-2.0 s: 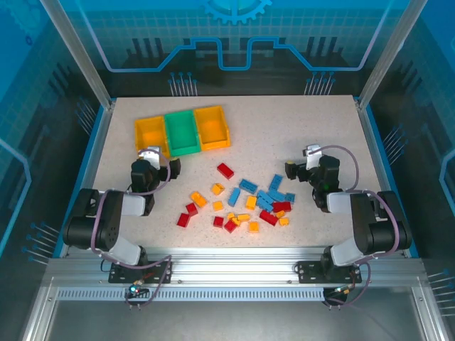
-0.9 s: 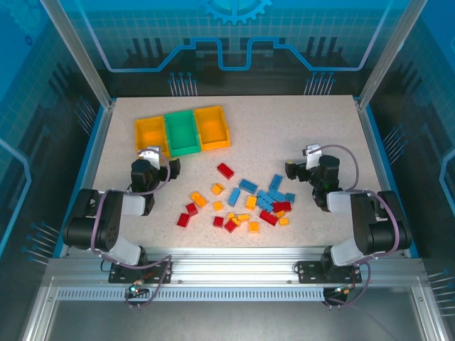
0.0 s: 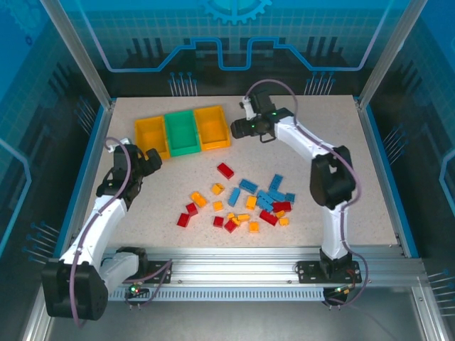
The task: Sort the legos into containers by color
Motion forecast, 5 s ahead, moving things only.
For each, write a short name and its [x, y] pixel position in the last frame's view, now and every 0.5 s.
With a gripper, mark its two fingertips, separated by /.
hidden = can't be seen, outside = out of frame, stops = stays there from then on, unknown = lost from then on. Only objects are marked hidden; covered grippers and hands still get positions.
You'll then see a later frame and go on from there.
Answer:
yellow and green three-bin container: [183, 133] [183, 133] [187, 132] [214, 134] [235, 138] stops
long orange brick: [198, 199] [198, 199] [198, 199] [198, 199] [198, 199] [198, 199] [198, 199] [198, 199] [197, 194] [195, 162] [197, 139]
robot's left gripper: [127, 166]/[151, 155] [130, 173]/[153, 160] [134, 176]/[156, 163] [142, 179]/[165, 167] [173, 192]/[198, 188] [182, 195]/[205, 188] [185, 202]/[203, 192] [191, 201]/[204, 194] [194, 197]/[200, 194] [192, 160]/[198, 157] [195, 135]/[201, 133]
robot's right gripper: [235, 131]/[251, 127] [222, 133]/[235, 131] [230, 135]/[233, 135] [256, 142]/[259, 141] [275, 147]/[283, 147] [273, 144]/[289, 145] [287, 153]/[304, 155] [292, 159]/[309, 162] [293, 160]/[310, 164] [282, 171]/[299, 172] [263, 192]/[279, 190]

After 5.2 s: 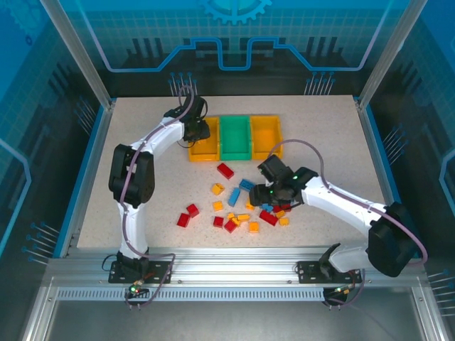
robot's left gripper: [197, 136]/[204, 134] [191, 140]/[210, 135] [182, 156]/[202, 150] [181, 161]/[201, 155] [180, 163]/[200, 156] [180, 163]/[200, 156] [179, 165]/[199, 158] [179, 167]/[198, 160] [178, 167]/[198, 160] [178, 168]/[198, 161] [173, 174]/[194, 167]
robot's right gripper: [255, 199]/[271, 198] [241, 209]/[257, 208] [239, 215]/[255, 213] [238, 217]/[253, 214] [239, 216]/[252, 213] [241, 214]/[254, 212] [243, 213]/[258, 211] [242, 213]/[257, 211] [244, 214]/[256, 212] [245, 213]/[255, 211] [228, 181]/[237, 180]

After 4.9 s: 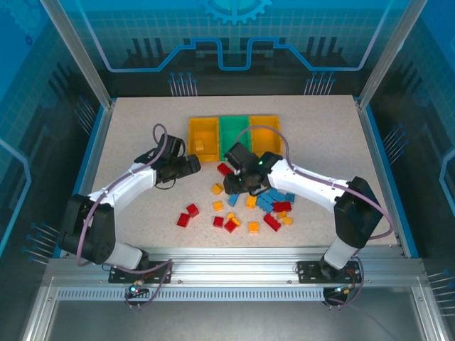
square red brick: [193, 210] [193, 210] [193, 210] [193, 210] [193, 211] hidden hidden hidden hidden [235, 139] hidden
robot's left gripper: [174, 173]/[194, 166] [174, 185]/[196, 179] [181, 200]/[204, 196] [181, 206]/[204, 203] [183, 209]/[203, 206] [185, 212]/[199, 210] [190, 207]/[199, 205] [204, 171]/[212, 170] [225, 137]/[232, 137] [219, 138]/[240, 137] [165, 161]/[190, 153]
robot's right gripper: [230, 188]/[239, 186] [207, 144]/[215, 145] [199, 138]/[209, 140] [196, 138]/[210, 141] [197, 135]/[211, 138] [201, 140]/[216, 142] [211, 138]/[226, 140] [242, 152]/[259, 153] [261, 180]/[277, 178] [247, 178]/[262, 171] [223, 175]/[235, 166]

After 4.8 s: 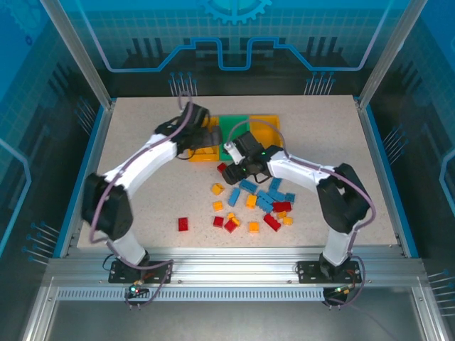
medium red brick: [183, 224] [183, 224] [183, 224] [183, 224] [183, 224] hidden hidden hidden hidden [240, 148] [240, 148]
long red brick: [225, 170] hidden hidden hidden [234, 140] [233, 143] stops
robot's left gripper: [191, 141]/[216, 137] [155, 190]/[179, 180] [164, 212]/[189, 202] [169, 224]/[194, 215] [175, 225]/[196, 219] [181, 223]/[190, 221] [205, 178]/[213, 176] [231, 133]/[238, 132] [230, 135]/[240, 134] [221, 137]/[239, 134] [206, 148]/[224, 146]
robot's right gripper: [228, 176]/[241, 167] [221, 176]/[232, 168] [223, 175]/[228, 171] [226, 147]/[231, 144] [229, 139]/[237, 139] [230, 139]/[246, 138] [260, 161]/[278, 160] [277, 187]/[295, 188] [272, 179]/[288, 183] [271, 180]/[282, 183] [272, 177]/[278, 178]

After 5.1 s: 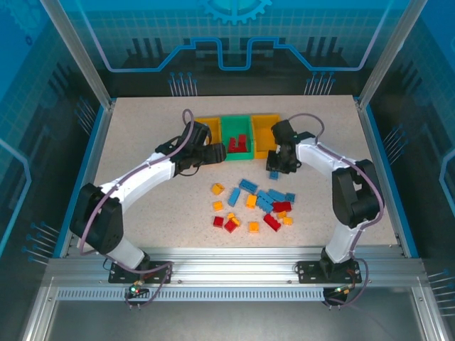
long blue brick: [274, 171] [269, 134] [268, 138] stops
stepped orange brick: [218, 189] [218, 189] [218, 189] hidden hidden hidden hidden hidden [211, 141] hidden [211, 141]
robot's left gripper: [202, 155]/[221, 152] [205, 177]/[224, 176] [206, 183]/[226, 185] [206, 184]/[225, 190] [209, 189]/[223, 194] [214, 189]/[221, 191] [202, 139]/[210, 139] [201, 138]/[209, 137] [196, 140]/[215, 136] [191, 143]/[214, 139] [188, 154]/[211, 151]
robot's right gripper: [271, 169]/[277, 170] [265, 131]/[272, 132] [263, 134]/[274, 135] [259, 128]/[276, 130] [271, 128]/[288, 131] [279, 152]/[297, 154] [275, 182]/[293, 183] [261, 194]/[279, 194] [247, 206]/[264, 206] [242, 218]/[258, 217] [247, 229]/[263, 227]

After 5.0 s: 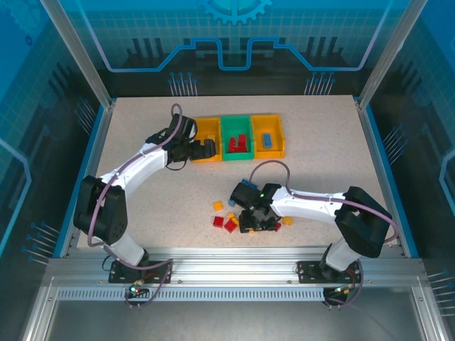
square orange brick: [254, 227] hidden hidden hidden hidden [203, 149] stops
robot's left gripper: [188, 154]/[211, 151] [186, 159]/[209, 156] [177, 176]/[201, 172] [186, 195]/[210, 192] [187, 199]/[211, 195] [194, 206]/[219, 205] [202, 208]/[225, 204] [207, 207]/[225, 205] [206, 208]/[219, 207] [207, 207]/[216, 207] [203, 200]/[212, 199]
robot's right gripper: [247, 228]/[263, 227] [252, 227]/[260, 226] [237, 181]/[245, 181] [206, 142]/[212, 142] [197, 140]/[208, 141] [196, 135]/[212, 137] [230, 140]/[247, 142] [264, 135]/[283, 138] [275, 142]/[291, 143] [280, 142]/[290, 143] [277, 145]/[280, 145]

